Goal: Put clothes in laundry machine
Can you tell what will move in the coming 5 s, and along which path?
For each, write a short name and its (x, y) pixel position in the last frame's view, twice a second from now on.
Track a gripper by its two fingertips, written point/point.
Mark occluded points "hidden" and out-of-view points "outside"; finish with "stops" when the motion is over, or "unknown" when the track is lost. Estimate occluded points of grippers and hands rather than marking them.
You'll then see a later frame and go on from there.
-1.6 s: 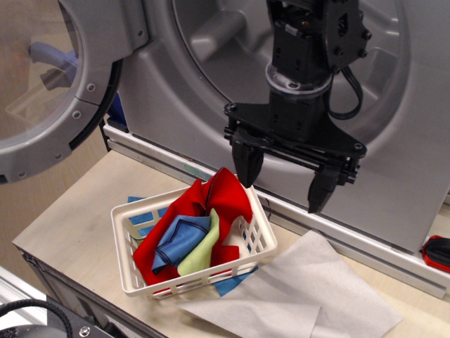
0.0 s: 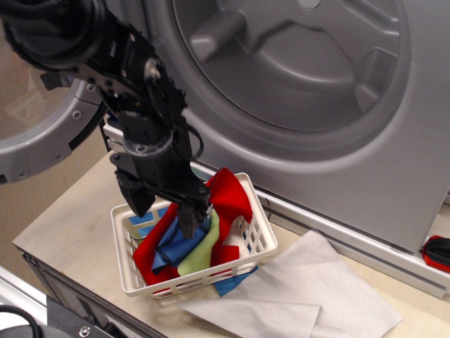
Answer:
blue cloth: (180, 242) (181, 246) (182, 250) (175, 251) (191, 208) (214, 155) (237, 101) (265, 89) (272, 97) (279, 106) (283, 111)
light green cloth: (201, 248) (204, 252) (207, 256) (199, 258) (216, 215) (241, 160) (266, 106) (292, 92) (301, 98) (311, 104) (317, 108)
red cloth: (169, 236) (170, 243) (171, 251) (171, 254) (190, 214) (214, 165) (238, 116) (263, 104) (268, 101) (273, 99) (276, 97)
red garment with dark trim: (209, 225) (209, 227) (210, 229) (210, 230) (208, 231) (204, 231) stops
black robot gripper: (141, 215)/(188, 238) (153, 227)/(198, 247) (165, 238)/(208, 257) (177, 243)/(201, 255) (199, 200)/(217, 208) (224, 145)/(241, 152) (250, 89)/(266, 96) (270, 78)/(289, 84) (261, 83)/(293, 93) (253, 89)/(298, 102) (247, 92)/(300, 107)

